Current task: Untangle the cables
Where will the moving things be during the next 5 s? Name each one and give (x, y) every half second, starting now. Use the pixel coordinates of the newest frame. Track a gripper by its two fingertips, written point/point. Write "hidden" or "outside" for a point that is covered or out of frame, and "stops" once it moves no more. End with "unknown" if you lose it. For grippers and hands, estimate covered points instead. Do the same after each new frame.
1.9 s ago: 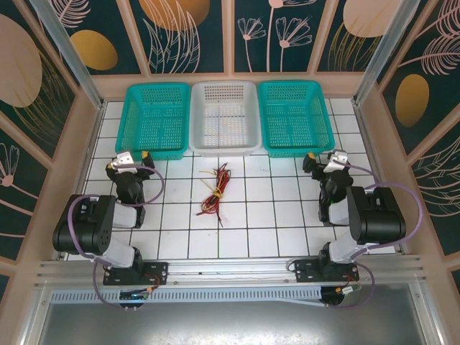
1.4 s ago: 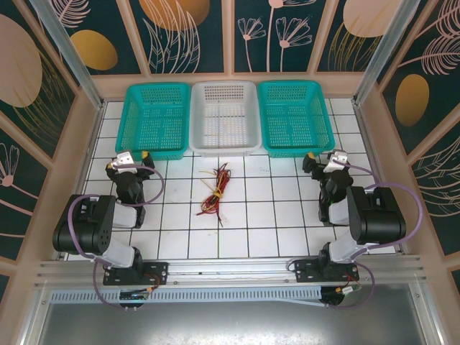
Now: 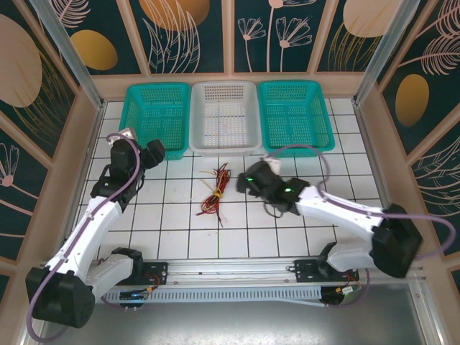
bundle of red, black and yellow cables: (216, 193) (216, 193) (216, 190) (222, 169) (224, 160) (222, 163) (222, 163) (222, 155) (218, 150) (213, 153) (213, 152)
yellow cable: (216, 191) (216, 191) (214, 190) (221, 171) (224, 163) (222, 166) (222, 166) (223, 160) (220, 156) (214, 158) (215, 157)
red cable: (217, 193) (217, 193) (217, 191) (222, 170) (224, 160) (223, 164) (223, 163) (223, 156) (219, 151) (214, 153) (214, 152)
robot's left gripper: (137, 153)/(156, 144) (160, 153)/(176, 146) (165, 152)/(180, 145) (182, 143)/(196, 138) (205, 136)/(215, 139) (217, 147)/(223, 150) (219, 149)/(224, 151) (215, 148)/(222, 149) (211, 143)/(216, 140) (216, 144)/(219, 142) (218, 142)/(218, 142)
robot's right gripper: (244, 181)/(269, 186) (212, 200)/(228, 199) (218, 198)/(220, 198) (230, 170)/(232, 169) (229, 170)/(231, 169) (227, 174)/(229, 173) (227, 174)/(229, 172) (227, 166)/(230, 165) (226, 158)/(229, 157) (216, 165)/(219, 164) (217, 163)/(228, 158)

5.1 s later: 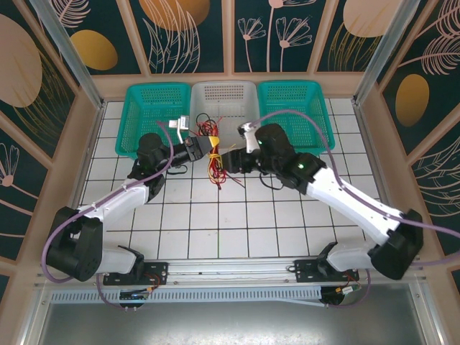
bundle of red, black and yellow cables: (213, 151) (214, 144) (215, 143) (215, 144) (215, 145) (212, 138) (206, 125) (200, 112) (196, 107) (192, 108) (189, 108)
yellow cable: (215, 157) (216, 151) (216, 150) (216, 150) (217, 152) (215, 145) (212, 132) (210, 120) (206, 116) (203, 118) (199, 120)
red cable: (214, 152) (215, 145) (215, 144) (216, 145) (216, 146) (213, 139) (207, 126) (201, 112) (197, 107) (194, 108) (190, 109)
robot's left gripper: (217, 140)/(218, 140) (216, 134)/(217, 134) (217, 132)/(217, 131) (218, 134)/(219, 133) (219, 137)/(220, 137) (220, 129)/(220, 129) (216, 96)/(215, 95) (197, 89)/(197, 88) (208, 118)/(209, 118) (208, 111)/(208, 111) (182, 98)/(182, 97)
robot's right gripper: (223, 158)/(237, 154) (245, 141)/(257, 139) (230, 148)/(240, 146) (228, 146)/(233, 146) (231, 143)/(233, 143) (237, 139)/(237, 139) (236, 139)/(236, 139) (224, 143)/(224, 143) (243, 94)/(243, 94) (244, 131)/(244, 131) (229, 149)/(229, 149)

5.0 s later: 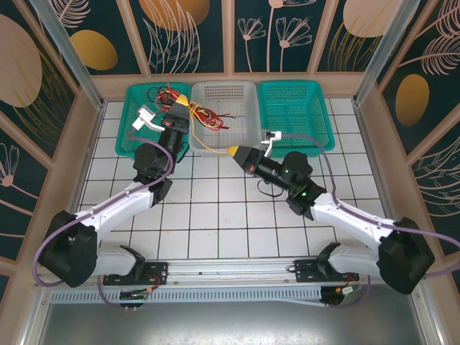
bundle of red, black and yellow cables: (189, 108) (198, 113) (207, 119) (191, 98) (192, 106) (197, 119) (204, 121) (180, 92) (165, 111) (181, 144) (176, 154)
yellow cable: (199, 120) (208, 123) (216, 125) (206, 113) (211, 114) (220, 120) (225, 125) (215, 117) (214, 128) (240, 142) (240, 146)
red cable: (190, 109) (199, 114) (207, 120) (192, 99) (193, 106) (199, 120) (204, 122) (181, 93) (167, 112) (182, 144) (178, 155)
robot's left gripper: (182, 98)/(182, 97) (196, 115)/(197, 115) (207, 110)/(207, 110) (185, 82)/(185, 82) (170, 83)/(171, 83) (197, 110)/(198, 110) (207, 113)/(207, 113) (175, 73)/(175, 73) (151, 103)/(153, 103) (174, 138)/(175, 137) (169, 149)/(170, 148)
robot's right gripper: (229, 150)/(229, 150) (271, 78)/(271, 78) (266, 107)/(266, 107) (234, 154)/(234, 154) (243, 130)/(243, 130) (294, 74)/(295, 74) (292, 108)/(292, 108) (265, 160)/(265, 160) (296, 125)/(296, 125) (317, 111)/(317, 111) (315, 120)/(315, 120)

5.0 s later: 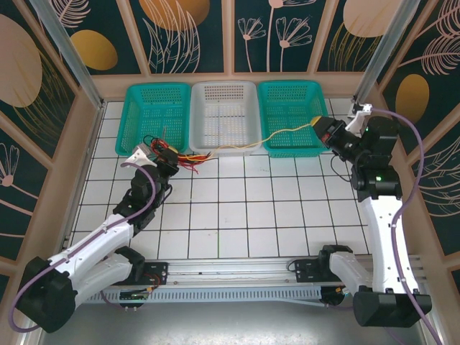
bundle of red, black and yellow cables: (176, 155) (181, 158) (195, 171) (200, 182) (199, 189) stops
yellow cable: (240, 147) (247, 140) (258, 145) (266, 149) (272, 149) (270, 147) (264, 135) (263, 132) (256, 129) (227, 108) (198, 88)
red cable: (178, 155) (183, 158) (196, 172) (204, 183) (208, 190) stops
robot's left gripper: (168, 150)/(169, 149) (173, 152)/(174, 151) (190, 166)/(191, 165) (187, 181)/(197, 170) (175, 168)/(194, 156) (182, 127)/(206, 129) (238, 122)/(251, 133) (255, 127)/(265, 138) (260, 135)/(263, 138) (255, 141)/(256, 141) (202, 106)/(202, 106)
robot's right gripper: (314, 121)/(314, 121) (321, 104)/(321, 104) (320, 107)/(320, 107) (330, 100)/(330, 100) (326, 85)/(326, 85) (312, 84)/(312, 84) (308, 65)/(308, 65) (304, 63)/(304, 63) (303, 61)/(303, 61) (322, 60)/(325, 63) (326, 82)/(330, 89)

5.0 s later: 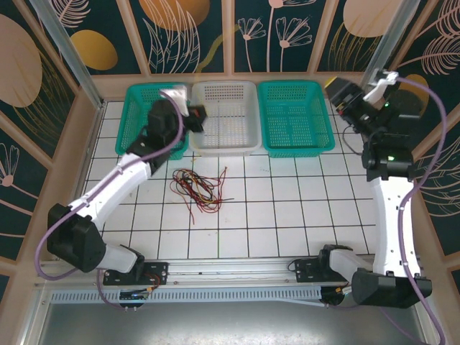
yellow cable: (198, 88) (150, 91) (162, 101) (170, 93) (168, 95) (167, 96) (163, 99) (160, 103) stops
robot's left gripper: (203, 108)/(204, 108) (154, 92)/(154, 92) (147, 108)/(160, 102) (139, 109)/(155, 102) (145, 137)/(159, 130) (153, 97)/(169, 91) (161, 95)/(161, 95) (145, 100)/(151, 98) (138, 106)/(155, 99) (139, 119)/(155, 110) (165, 165)/(177, 158)
robot's right gripper: (327, 81)/(331, 88) (271, 127)/(277, 131) (267, 132)/(274, 137) (247, 148)/(255, 150) (231, 164)/(240, 166) (229, 165)/(238, 166) (228, 164)/(237, 166) (227, 165)/(236, 167) (228, 162)/(236, 164) (222, 169)/(231, 170) (219, 186)/(229, 186)

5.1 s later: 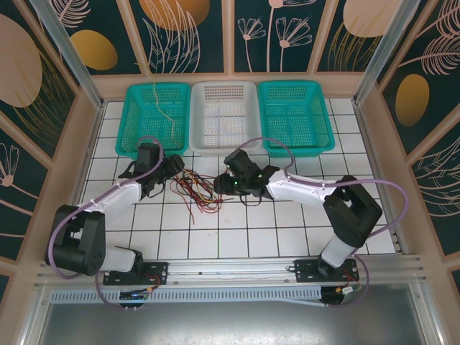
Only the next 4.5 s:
bundle of red, black and yellow cables: (198, 192) (202, 192) (203, 192) (205, 191) (212, 184) stops
red cable: (209, 193) (212, 193) (214, 193) (219, 189) (238, 165) (253, 144) (265, 126) (262, 128) (259, 130) (256, 132)
robot's left gripper: (168, 169)/(179, 162) (177, 181)/(186, 175) (179, 180)/(189, 173) (179, 182)/(189, 176) (193, 184)/(201, 180) (186, 159)/(198, 153) (180, 95)/(195, 97) (251, 116)/(259, 130) (265, 129)/(265, 130) (264, 124)/(265, 124)
robot's right gripper: (217, 187)/(227, 187) (218, 189)/(226, 189) (225, 191)/(230, 191) (229, 181)/(229, 181) (242, 147)/(242, 147) (265, 110)/(265, 110) (271, 106)/(271, 106) (266, 97)/(266, 97) (263, 95)/(263, 95) (266, 93)/(268, 94)

